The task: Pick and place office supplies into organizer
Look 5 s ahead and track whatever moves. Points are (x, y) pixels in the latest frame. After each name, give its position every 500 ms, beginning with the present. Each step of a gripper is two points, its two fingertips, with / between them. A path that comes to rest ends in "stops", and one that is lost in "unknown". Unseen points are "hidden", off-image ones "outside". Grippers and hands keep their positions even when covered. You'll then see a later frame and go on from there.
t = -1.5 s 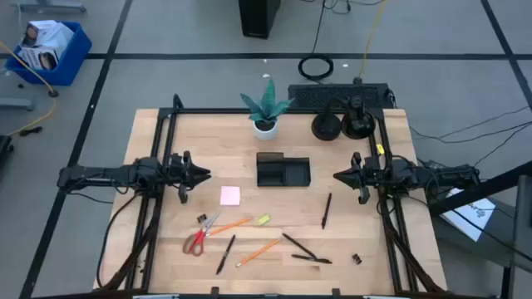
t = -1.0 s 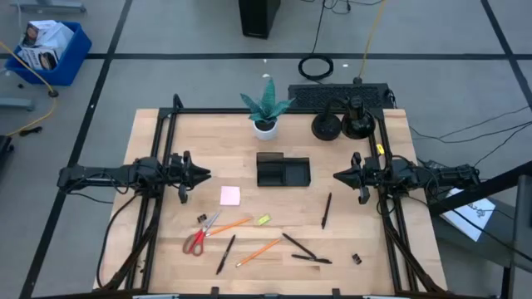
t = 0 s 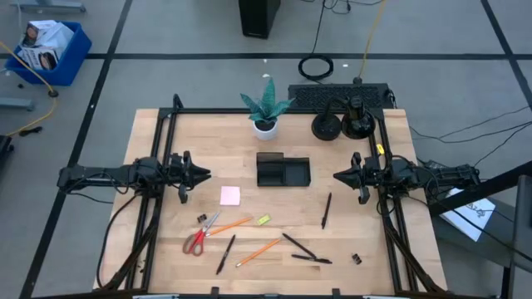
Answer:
robot's left gripper: (212, 172)/(211, 176) (212, 171)/(211, 175) (207, 157)/(207, 160) (200, 147)/(199, 148) (198, 141)/(196, 141) (198, 141)/(196, 141) (200, 147)/(198, 146) (202, 151)/(200, 150) stops
robot's right gripper: (332, 178)/(332, 178) (332, 178)/(332, 178) (336, 162)/(336, 162) (341, 152)/(340, 152) (339, 162)/(339, 162) (324, 167)/(324, 167) (321, 195)/(321, 195) (317, 170)/(317, 170) (335, 192)/(335, 192) (327, 210)/(329, 210) (330, 206)/(338, 208)

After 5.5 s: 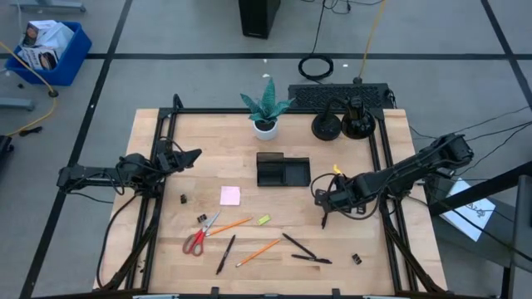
black pen: (327, 211) (327, 211) (330, 212) (332, 213) (332, 212) (324, 204) (301, 177) (291, 148) (281, 148) (273, 155) (271, 157)
robot's right gripper: (328, 207)/(334, 208) (325, 203)/(332, 205) (328, 204)/(334, 205) (333, 204)/(335, 204) (331, 204)/(332, 204) (323, 200)/(323, 200) (298, 166)/(299, 166) (294, 135)/(294, 135) (277, 145)/(277, 145) (269, 149)/(270, 149) (268, 150)/(269, 149)

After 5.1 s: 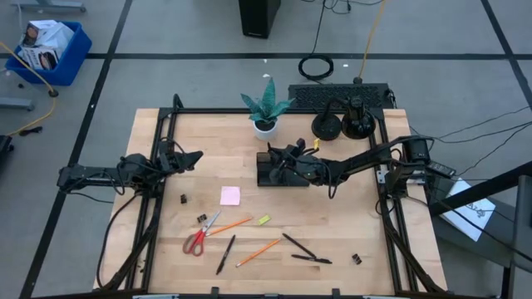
robot's right gripper: (268, 150)/(269, 148) (268, 148)/(271, 145) (265, 146)/(272, 139) (260, 145)/(262, 141) (263, 197)/(267, 192) (307, 239)/(311, 235) (305, 253)/(309, 248) (308, 253)/(312, 249) (307, 256)/(309, 252) (307, 255)/(309, 252) (307, 246)/(308, 246)

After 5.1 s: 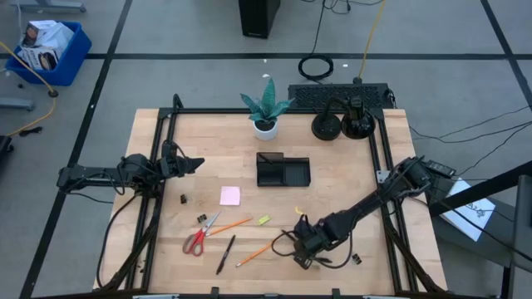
black pen: (298, 243) (290, 227) (285, 231) stops
robot's right gripper: (306, 244)/(306, 244) (297, 230)/(297, 230) (281, 233)/(282, 233) (257, 224)/(257, 223) (276, 231)/(279, 226) (291, 247)/(295, 241) (291, 239)/(295, 234) (291, 239)/(294, 233) (291, 242)/(295, 236) (294, 242)/(295, 238) (294, 238)/(294, 236)

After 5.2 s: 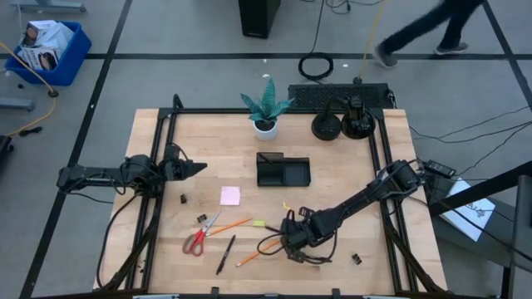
black pen: (283, 233) (284, 225) (283, 225) (278, 207) (281, 179) (280, 159) (259, 144) (251, 142) (262, 153) (265, 164) (263, 176)
robot's left gripper: (208, 165)/(207, 166) (208, 165)/(207, 165) (208, 165)/(207, 165) (208, 165)/(206, 165) (208, 165)/(206, 165) (208, 165)/(206, 166) (207, 164)/(206, 164) (207, 163)/(205, 163) (207, 162)/(205, 163) (209, 159)/(209, 163) (210, 153)/(212, 158)
robot's right gripper: (292, 235)/(293, 234) (292, 230)/(293, 229) (292, 229)/(292, 229) (283, 213)/(284, 212) (278, 180)/(278, 180) (290, 167)/(291, 166) (266, 155)/(267, 154) (252, 154)/(253, 154) (266, 158)/(266, 158) (263, 182)/(263, 183) (263, 187)/(263, 188)

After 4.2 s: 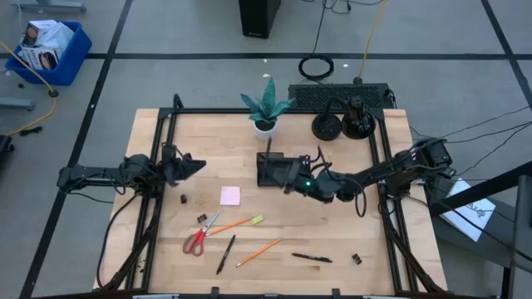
black pen: (267, 158) (265, 169) (262, 178) (260, 180) (258, 182) (258, 181) (258, 179) (259, 177) (259, 179) (259, 176) (258, 173)
robot's left gripper: (207, 163)/(206, 165) (209, 155)/(210, 159) (214, 153)/(216, 158) (234, 161)/(235, 166) (246, 168)/(247, 173) (247, 164)/(249, 175) (249, 170)/(249, 180) (259, 172)/(259, 183) (262, 174)/(262, 185) (263, 178)/(263, 180) (262, 174)/(262, 175)
robot's right gripper: (265, 168)/(264, 169) (263, 186)/(263, 187) (261, 188)/(261, 189) (259, 193)/(259, 193) (259, 192)/(259, 192) (259, 192)/(259, 193) (259, 190)/(259, 191) (259, 188)/(259, 189) (259, 191)/(259, 191) (259, 189)/(259, 190) (258, 180)/(258, 184)

